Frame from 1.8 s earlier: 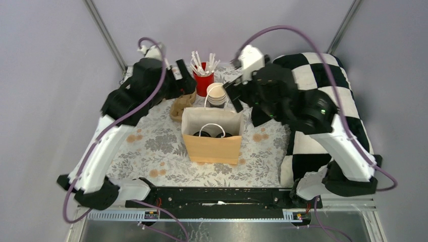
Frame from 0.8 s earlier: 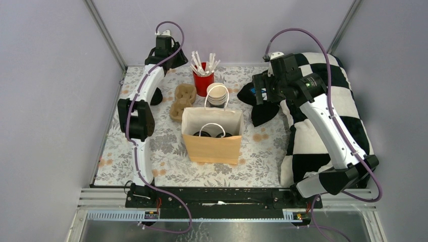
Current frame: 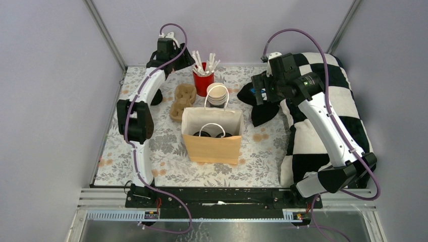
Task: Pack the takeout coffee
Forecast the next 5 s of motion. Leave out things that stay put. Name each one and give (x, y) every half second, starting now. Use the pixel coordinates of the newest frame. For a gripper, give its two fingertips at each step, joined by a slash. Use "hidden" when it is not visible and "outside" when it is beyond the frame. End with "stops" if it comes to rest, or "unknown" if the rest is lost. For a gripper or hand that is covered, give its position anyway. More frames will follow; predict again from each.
white wrapped straw: (199, 71) (199, 71) (199, 70) (193, 60) (175, 76) (178, 105) (195, 115) (207, 120) (205, 127) (203, 130) (203, 130)
robot's left gripper: (186, 64)/(194, 61) (191, 67)/(197, 65) (192, 65)/(192, 65) (189, 59)/(189, 59) (155, 53)/(155, 53) (157, 110)/(157, 110) (178, 100)/(178, 100) (201, 104)/(201, 104) (199, 95)/(211, 99) (190, 59)/(198, 58) (186, 59)/(193, 57)
robot's right gripper: (258, 99)/(279, 93) (258, 99)/(280, 93) (258, 99)/(279, 93) (257, 99)/(278, 94) (257, 110)/(277, 105) (258, 110)/(279, 106) (262, 117)/(282, 115) (261, 117)/(282, 115) (257, 119)/(278, 116) (256, 114)/(277, 110) (258, 109)/(279, 104)

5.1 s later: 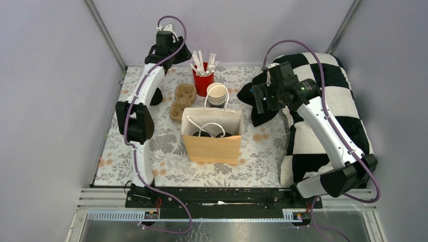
white wrapped straw: (200, 70) (200, 70) (200, 70) (198, 68) (191, 60) (178, 58) (187, 97) (191, 115) (184, 103) (199, 114) hidden
robot's left gripper: (184, 57)/(192, 54) (188, 63)/(194, 61) (191, 66)/(194, 65) (192, 64)/(193, 64) (187, 50)/(187, 50) (161, 44)/(161, 44) (170, 98)/(170, 98) (178, 99)/(178, 99) (156, 82)/(156, 82) (198, 102)/(198, 102) (213, 120)/(213, 120)
robot's right gripper: (259, 109)/(280, 103) (261, 107)/(281, 102) (260, 105)/(281, 100) (260, 105)/(281, 100) (260, 106)/(280, 101) (258, 113)/(278, 109) (259, 120)/(278, 117) (260, 124)/(280, 120) stops

